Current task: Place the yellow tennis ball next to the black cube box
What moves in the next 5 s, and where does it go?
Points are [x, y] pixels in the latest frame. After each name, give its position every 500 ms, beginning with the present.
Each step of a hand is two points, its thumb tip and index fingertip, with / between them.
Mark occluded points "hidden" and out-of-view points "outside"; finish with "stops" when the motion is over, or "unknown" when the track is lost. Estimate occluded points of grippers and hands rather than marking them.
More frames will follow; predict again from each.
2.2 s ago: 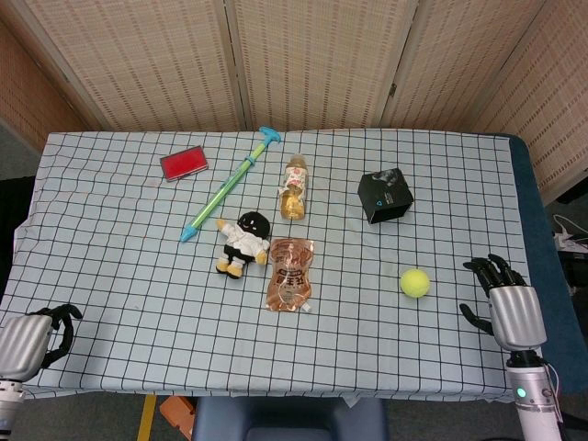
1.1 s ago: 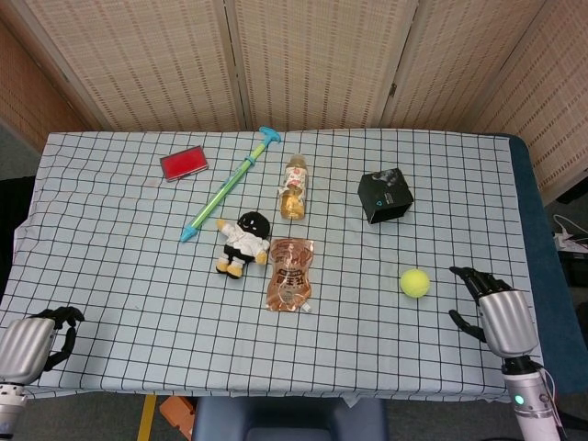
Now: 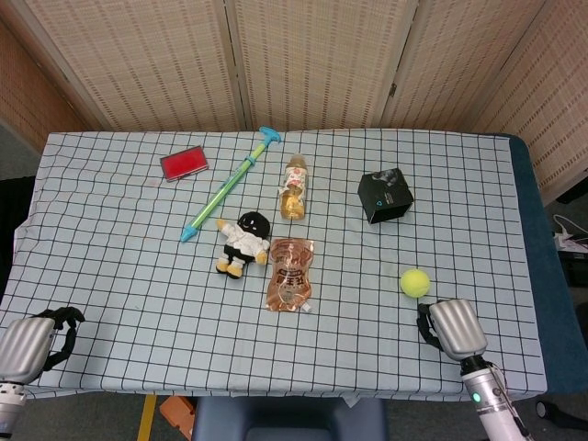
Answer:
yellow tennis ball: [414, 283] [414, 283] [414, 283] [414, 283] [414, 283] [414, 281] [413, 275] [413, 268] [412, 260] [409, 251] [404, 245]
right robot hand: [419, 319]/[428, 325] [416, 320]/[425, 326] [413, 319]/[423, 325] [417, 316]/[426, 322] [415, 308]/[424, 315] [411, 303]/[421, 309] [409, 295]/[419, 302] [408, 286]/[418, 294] [408, 280]/[419, 287] [407, 272]/[417, 279] [405, 266]/[415, 272]

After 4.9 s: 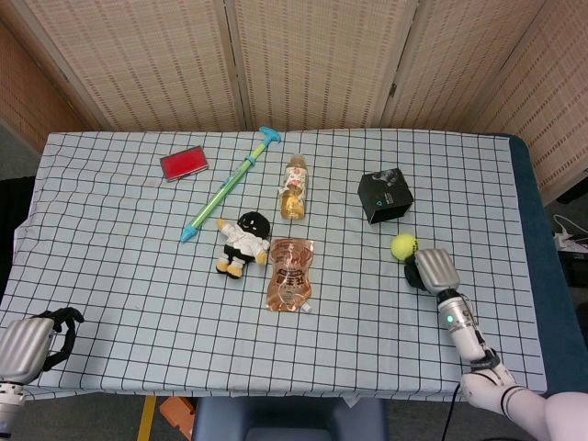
yellow tennis ball: [404, 246] [401, 243] [398, 237] [397, 230] [396, 225] [397, 222] [396, 219] [397, 216] [397, 214] [398, 213] hidden
right robot hand: [406, 266]/[416, 273] [401, 263]/[412, 269] [398, 256]/[408, 262] [396, 251]/[405, 256] [396, 244]/[403, 250] [393, 242]/[399, 244] [389, 250]/[396, 239] [390, 252]/[397, 235] [394, 251]/[401, 232] [396, 250]/[404, 228] [390, 256]/[396, 214]

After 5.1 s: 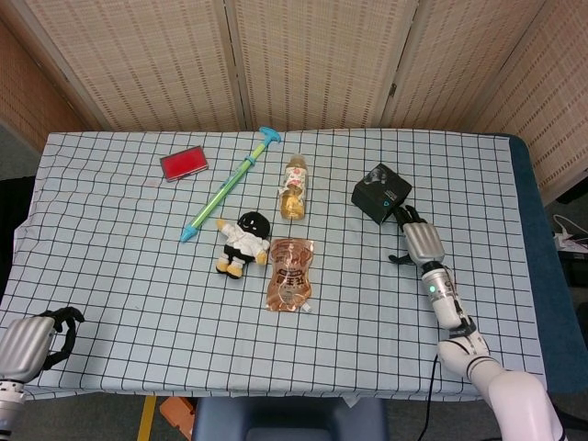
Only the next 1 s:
right robot hand: [389, 257]/[394, 210] [388, 260]/[393, 209] [407, 271]/[409, 228]

